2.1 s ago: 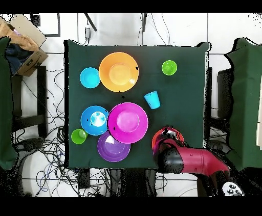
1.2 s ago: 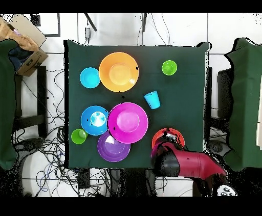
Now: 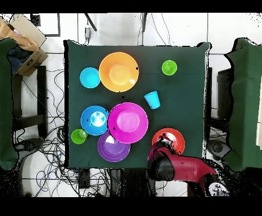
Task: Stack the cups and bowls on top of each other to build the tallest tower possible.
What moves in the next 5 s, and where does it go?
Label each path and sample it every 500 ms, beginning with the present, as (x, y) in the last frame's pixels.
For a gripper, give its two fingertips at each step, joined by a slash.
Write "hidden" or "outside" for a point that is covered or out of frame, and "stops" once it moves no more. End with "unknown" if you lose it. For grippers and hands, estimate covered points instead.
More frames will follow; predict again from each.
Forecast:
gripper: (160, 142)/(163, 135) (157, 148)/(162, 142) (148, 152)/(152, 146) (143, 154)/(146, 147) (142, 152)/(145, 146) (142, 148)/(145, 141) (145, 144)/(147, 137) (153, 139)/(154, 132) (160, 134)/(162, 128) (164, 135)/(166, 129) (165, 137)/(167, 130)

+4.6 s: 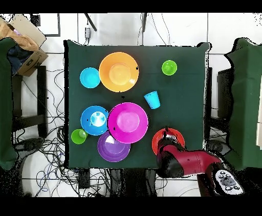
red bowl: (168, 144) (168, 144) (168, 143) (169, 142) (169, 141) (170, 137) stops
gripper: (164, 136)/(166, 129) (167, 137)/(169, 131) (167, 137)/(169, 131) (167, 137)/(167, 131) (167, 136)/(168, 130) (171, 129)/(172, 123) (177, 123)/(179, 116) (174, 120)/(175, 113) (172, 119)/(176, 112) (155, 115)/(161, 109) (148, 104)/(153, 99)

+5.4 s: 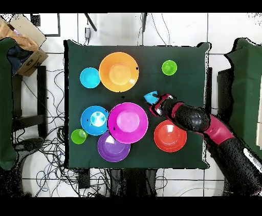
gripper: (147, 102)/(153, 96) (163, 98)/(168, 91) (180, 90)/(185, 82) (191, 90)/(196, 83) (202, 96)/(208, 89) (203, 102)/(209, 96) (196, 112)/(202, 106) (191, 118)/(197, 111) (192, 120)/(197, 114) (191, 124)/(195, 117) (186, 128)/(190, 122)

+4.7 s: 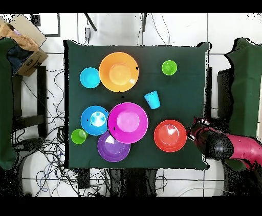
red bowl: (170, 136) (170, 136) (170, 136) (169, 138) (169, 138) (169, 138) (168, 138) (165, 134) (168, 127) (173, 123) (176, 119)
gripper: (189, 125)/(194, 119) (184, 129)/(188, 122) (178, 128)/(182, 122) (168, 128)/(171, 122) (166, 128)/(170, 122) (167, 127)/(170, 122) (167, 127)/(170, 122) (166, 123)/(168, 120) (171, 115)/(171, 115) (179, 111)/(179, 111) (186, 107)/(186, 107)

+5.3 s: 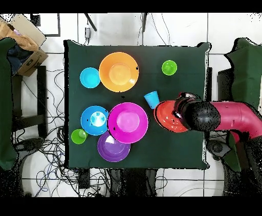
red bowl: (174, 117) (169, 113) (186, 116) (188, 115) (163, 114) (149, 119) (143, 127) (143, 126) (141, 123) (140, 122) (139, 122)
gripper: (180, 102)/(180, 102) (174, 98)/(174, 98) (204, 100)/(204, 100) (204, 97)/(204, 97) (171, 95)/(171, 95) (156, 104)/(156, 104) (151, 110)/(151, 110) (151, 108)/(151, 108) (148, 106)/(148, 106) (146, 105)/(146, 105) (146, 106)/(146, 106)

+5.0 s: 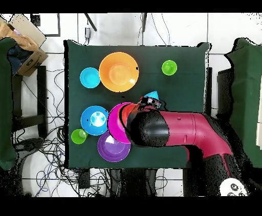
red bowl: (139, 122) (136, 123) (134, 125) (133, 126) (135, 127) (134, 130) (133, 132) (128, 131) (125, 131) stops
gripper: (145, 106)/(145, 106) (142, 108)/(142, 108) (139, 112)/(139, 112) (140, 111)/(140, 111) (142, 113)/(142, 113) (140, 117)/(140, 117) (137, 118)/(137, 118) (131, 116)/(131, 116) (129, 116)/(129, 116) (128, 116)/(128, 116) (127, 117)/(127, 117)

